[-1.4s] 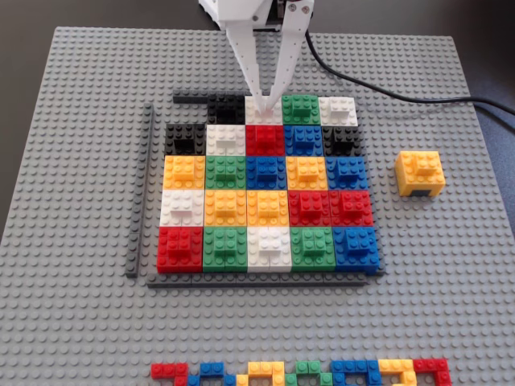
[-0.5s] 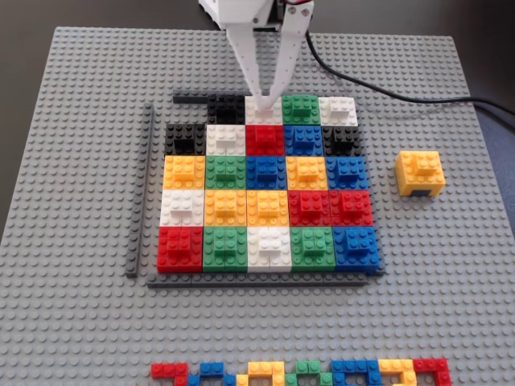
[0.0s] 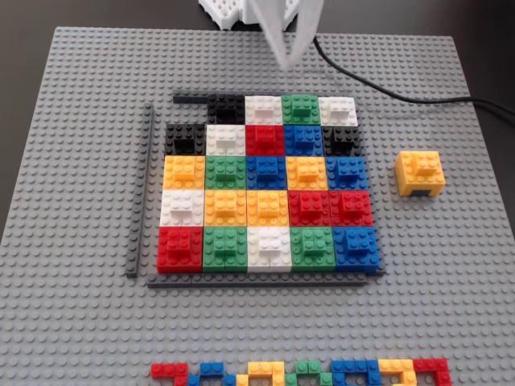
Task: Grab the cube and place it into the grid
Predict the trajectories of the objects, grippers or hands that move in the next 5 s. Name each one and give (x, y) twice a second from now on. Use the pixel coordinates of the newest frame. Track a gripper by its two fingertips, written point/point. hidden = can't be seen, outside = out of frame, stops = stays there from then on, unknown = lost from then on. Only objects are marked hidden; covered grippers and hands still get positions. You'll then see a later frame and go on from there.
yellow lego cube: (419, 174) (419, 174) (419, 174) (419, 174) (419, 174) (419, 174) (422, 175) (399, 144) (358, 90) (317, 36) (275, 28)
white robot gripper: (284, 68)/(291, 67) (335, 83)/(343, 81) (387, 97)/(395, 95) (438, 112)/(447, 109) (414, 146)/(483, 144) (413, 163)/(478, 161) (415, 166)/(453, 164) outside outside outside outside

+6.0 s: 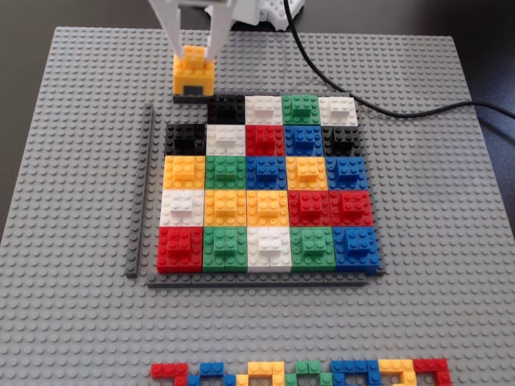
yellow lego cube: (193, 73) (183, 95) (185, 111) stops
white robot gripper: (179, 58)/(208, 60) (171, 82)/(197, 84) (172, 101)/(198, 102) (174, 104)/(200, 106) (172, 105)/(202, 108) (169, 109)/(208, 113) (169, 104)/(212, 110) (176, 90)/(198, 93) outside outside outside

